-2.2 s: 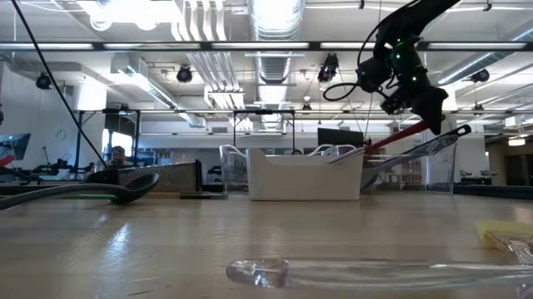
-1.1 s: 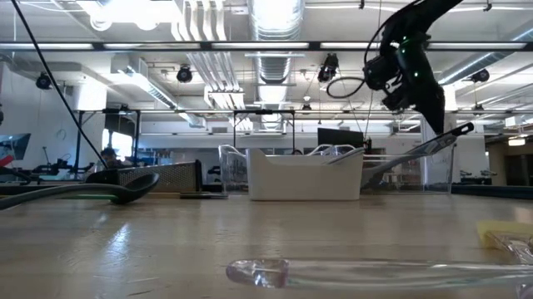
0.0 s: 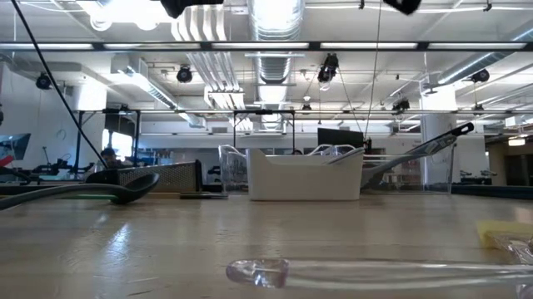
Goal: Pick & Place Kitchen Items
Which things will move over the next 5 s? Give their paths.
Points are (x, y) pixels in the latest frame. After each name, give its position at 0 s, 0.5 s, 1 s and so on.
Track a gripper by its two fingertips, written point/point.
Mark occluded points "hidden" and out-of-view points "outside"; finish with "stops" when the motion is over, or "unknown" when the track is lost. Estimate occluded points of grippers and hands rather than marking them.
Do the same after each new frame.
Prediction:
pink spatula with clear handle: (400, 273) (400, 273) (400, 273) (400, 273) (400, 273) (402, 263) (401, 243) (409, 227) (442, 46) hidden hidden
yellow spatula with clear handle: (512, 248) (512, 248) (512, 248) (512, 248) (512, 248) (512, 248) (511, 253) (509, 258) stops
robot's left gripper: (223, 1)/outside (213, 13)/outside (213, 20)/(213, 2) (211, 25)/(212, 8) (212, 25)/(212, 8) (212, 25)/(212, 8) (212, 25)/(212, 8) (212, 25)/(212, 8) (212, 25)/(212, 8) (238, 32)/(239, 16) outside
robot's right gripper: outside outside outside (417, 70)/(405, 79) (495, 200)/(427, 202) (436, 259)/(389, 243) (407, 281)/(388, 271) (397, 262)/(396, 262) outside outside outside

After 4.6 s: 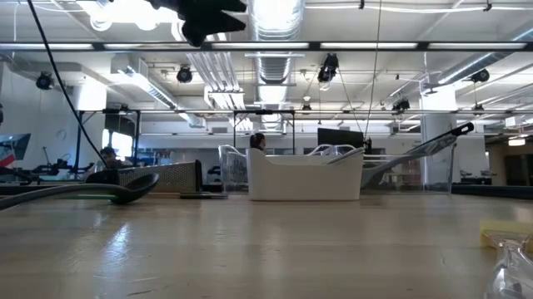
pink spatula with clear handle: hidden hidden hidden hidden hidden hidden (296, 28) (268, 103) hidden hidden hidden
robot's left gripper: (245, 26)/(246, 9) outside outside outside outside outside (297, 25)/(297, 24) (274, 101)/(274, 101) (276, 142)/(276, 142) (268, 164)/(268, 164) (271, 172)/(270, 173)
robot's right gripper: outside outside outside outside outside outside outside (388, 11)/(386, 21) (391, 21)/(389, 29) stops

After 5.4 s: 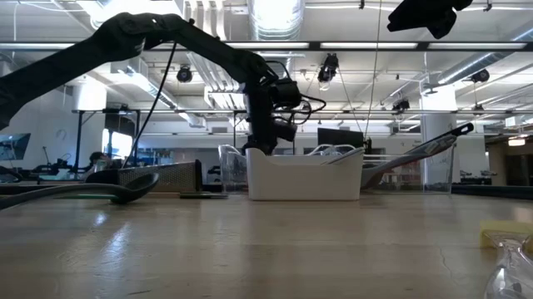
green pen: (73, 197) (73, 197) (73, 197) (73, 197) (73, 197) (73, 197) (73, 197) (73, 197) (71, 187) (99, 134) (226, 79)
robot's left gripper: (266, 169)/(264, 173) (269, 107)/(270, 110) outside outside (121, 60)/(119, 53) (67, 141)/(63, 141) (43, 177)/(40, 178) (35, 209)/(32, 211) (38, 219)/(37, 220) (99, 126)/(98, 125) (246, 52)/(245, 51)
robot's right gripper: (389, 23)/(389, 29) (389, 22)/(388, 28) (387, 17)/(386, 24) (387, 17)/(386, 23) (385, 12)/(384, 19) (383, 8)/(382, 15) stops

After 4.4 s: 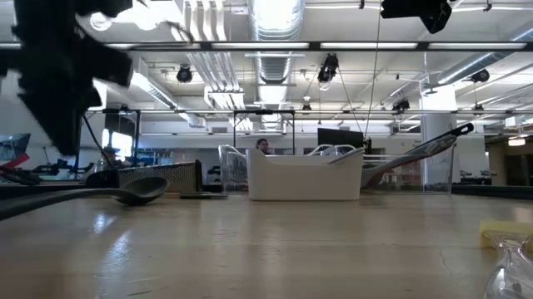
green pen: (73, 145) (201, 90) (304, 78) (339, 117) (325, 134) (324, 155) (326, 164) stops
robot's left gripper: (70, 156)/(68, 156) (223, 53)/(222, 52) (312, 89)/(312, 89) (329, 140)/(328, 141) (316, 148)/(315, 149) (309, 162)/(305, 164) (315, 99)/(313, 99) (263, 9)/outside outside (150, 87)/(117, 88) (135, 147)/(99, 155)
robot's right gripper: (383, 9)/(382, 16) (382, 9)/(382, 15) (381, 7)/(381, 13) (382, 7)/(381, 14) (384, 11)/(383, 17) (383, 10)/(382, 17) (383, 11)/(382, 17) (382, 8)/(381, 15) (381, 7)/(381, 14) (380, 5)/(380, 12) outside/(377, 6)

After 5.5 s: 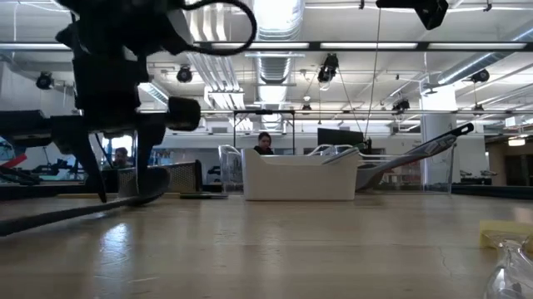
black serving spoon: (90, 207) (134, 213) (213, 84) (243, 53) (254, 59) (266, 51) (257, 59) (266, 60) (276, 53) (273, 45) (279, 46)
robot's left gripper: (134, 206)/(98, 212) (141, 210)/(127, 212) (206, 121)/(196, 122) (268, 35)/(266, 32) (285, 31)/(285, 28) (296, 20)/(297, 15) (289, 24)/(290, 19) (269, 69)/(269, 65) (283, 68)/(283, 64) (278, 53)/(278, 48) (279, 57)/(279, 55)
robot's right gripper: outside/(377, 5) outside/(377, 5) outside/(377, 6) outside/(378, 6) outside outside outside outside (352, 11)/(347, 11) (356, 30)/(349, 28) (352, 26)/(352, 26)

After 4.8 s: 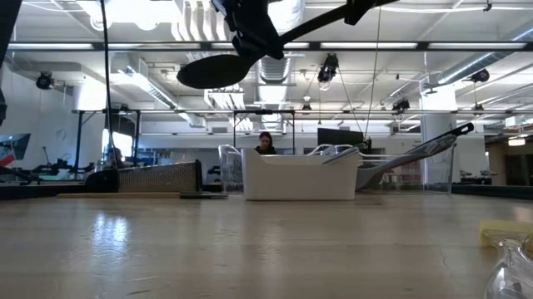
black serving spoon: (272, 44) (289, 48) (325, 59) (386, 81) (402, 102) (401, 122) (401, 136) (400, 143) (405, 149) stops
robot's left gripper: (279, 56)/(279, 51) (279, 59)/(279, 54) (273, 59)/(274, 57) (269, 9)/(272, 5) (263, 6)/(268, 3) (260, 0)/outside (260, 0)/outside outside outside (259, 2)/outside (257, 9)/(262, 4)
robot's right gripper: (353, 26)/(349, 25) (352, 27)/(352, 27) (390, 52)/(390, 52) (431, 68)/(431, 68) (442, 86)/(442, 86) (435, 108)/(434, 108) (443, 131)/(443, 130) (441, 138)/(441, 137) (440, 133)/(441, 131) (409, 76)/(412, 80) outside/(423, 4)

